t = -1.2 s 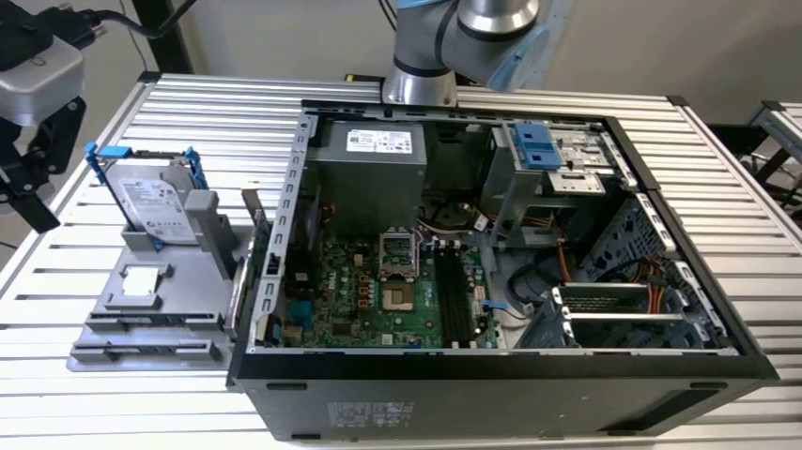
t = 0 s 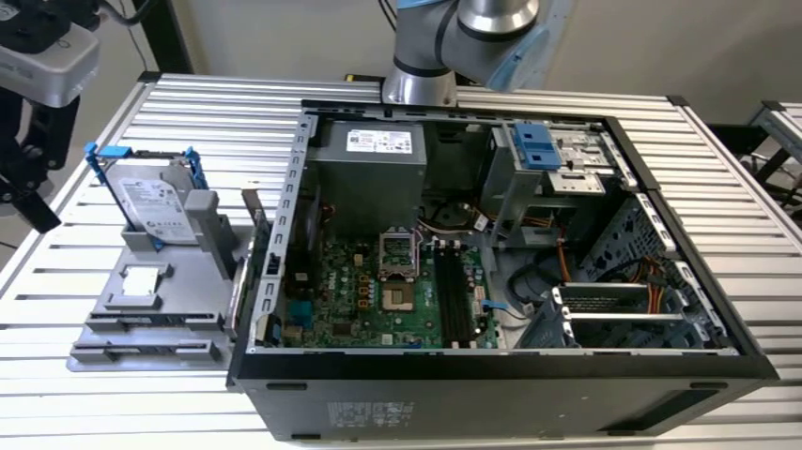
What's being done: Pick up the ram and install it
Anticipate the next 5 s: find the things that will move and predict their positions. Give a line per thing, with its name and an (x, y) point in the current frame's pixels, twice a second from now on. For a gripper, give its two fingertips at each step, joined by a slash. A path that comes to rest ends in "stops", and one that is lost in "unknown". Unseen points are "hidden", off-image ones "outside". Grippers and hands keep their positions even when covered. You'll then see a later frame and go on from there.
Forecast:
gripper: (47, 222)/(47, 222) (46, 222)/(46, 222) (46, 222)/(46, 222) (46, 223)/(46, 223) (45, 223)/(45, 223) (45, 223)/(45, 223) (45, 224)/(45, 224) (45, 224)/(45, 224) (45, 224)/(45, 224) (45, 224)/(45, 224) (65, 173)/outside

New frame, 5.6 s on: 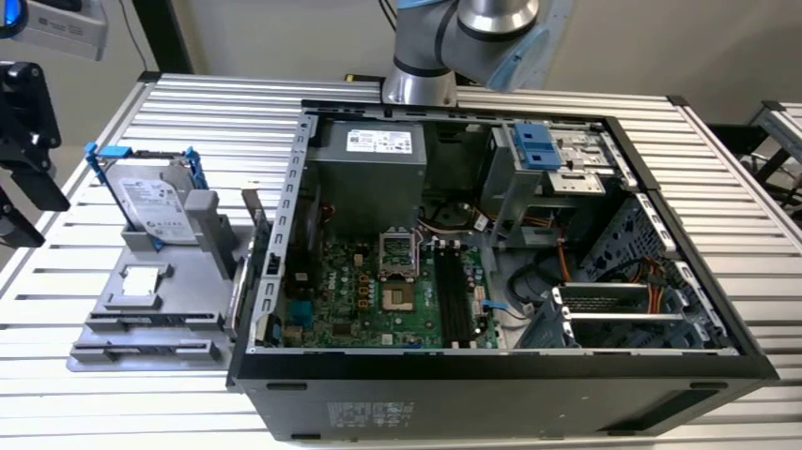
gripper: (64, 173)/outside (65, 175)/(4, 263) (69, 179)/(13, 266) (71, 180)/(16, 267) (74, 185)/(21, 272) (80, 194)/(29, 280) (86, 201)/(37, 287) (91, 208)/(44, 293) (97, 215)/(52, 299) (103, 222)/(60, 305) (108, 227)/(67, 310)

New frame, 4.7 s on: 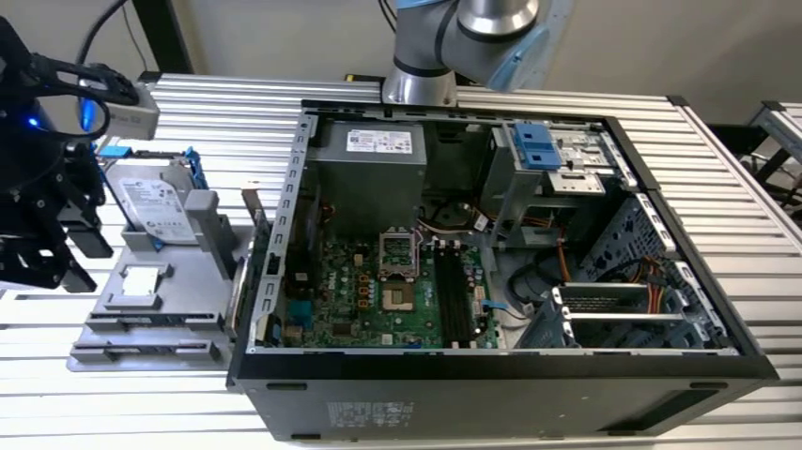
gripper: (105, 224)/(63, 307) (109, 229)/(69, 312) (110, 231)/(70, 313) (111, 231)/(71, 313) (113, 234)/(74, 316) (117, 239)/(79, 321) (121, 244)/(84, 325) (125, 249)/(88, 329) (128, 254)/(93, 334) (132, 259)/(97, 338) (135, 263)/(101, 342)

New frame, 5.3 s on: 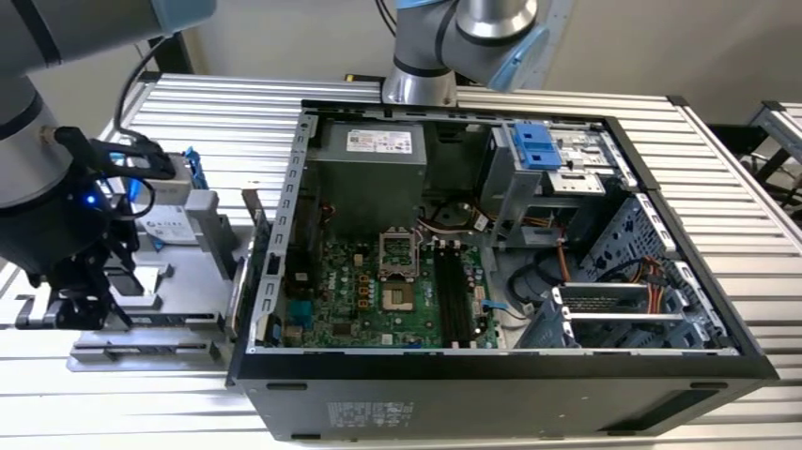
gripper: (137, 265)/(103, 344) (140, 271)/(108, 349) (143, 276)/(112, 354) (146, 283)/(115, 361) (149, 287)/(118, 364) (152, 291)/(121, 368) (153, 294)/(123, 370) (155, 298)/(126, 373) stops

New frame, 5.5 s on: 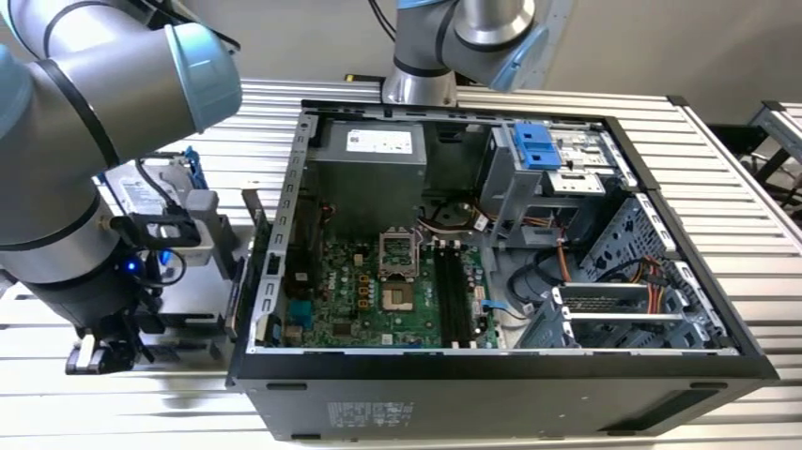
gripper: (158, 307)/(129, 381) (158, 307)/(130, 381) (157, 309)/(128, 384) (157, 310)/(128, 385) (157, 310)/(128, 386) (152, 328)/(136, 370) (147, 351)/(147, 351) (146, 350)/(146, 350) (143, 347)/(143, 347) (140, 344)/(140, 344) (138, 341)/(138, 341)

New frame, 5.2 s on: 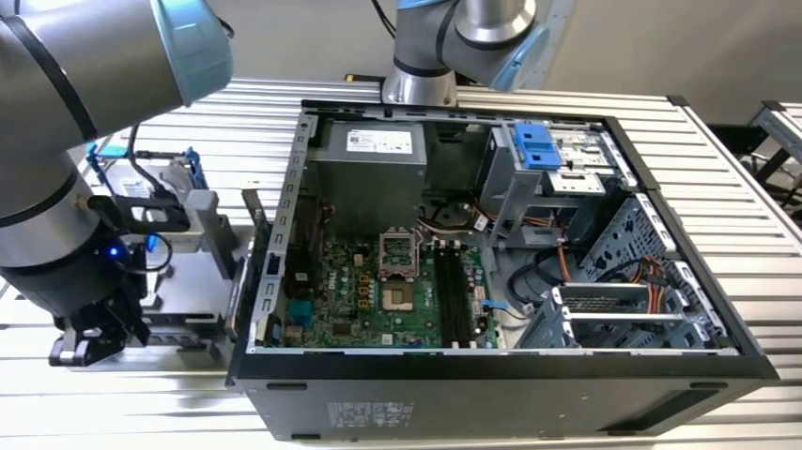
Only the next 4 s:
RAM stick: (135, 339) (129, 332) (123, 324) (118, 317) (112, 310) (101, 296) (90, 282) (78, 266) (65, 251)
gripper: (137, 340)/(137, 340) (134, 337)/(134, 337) (127, 330)/(127, 330) (118, 319)/(118, 319) (107, 308)/(107, 308) (96, 295)/(96, 295) (83, 281)/(83, 281) (69, 266)/(69, 266) (53, 248)/(53, 248)

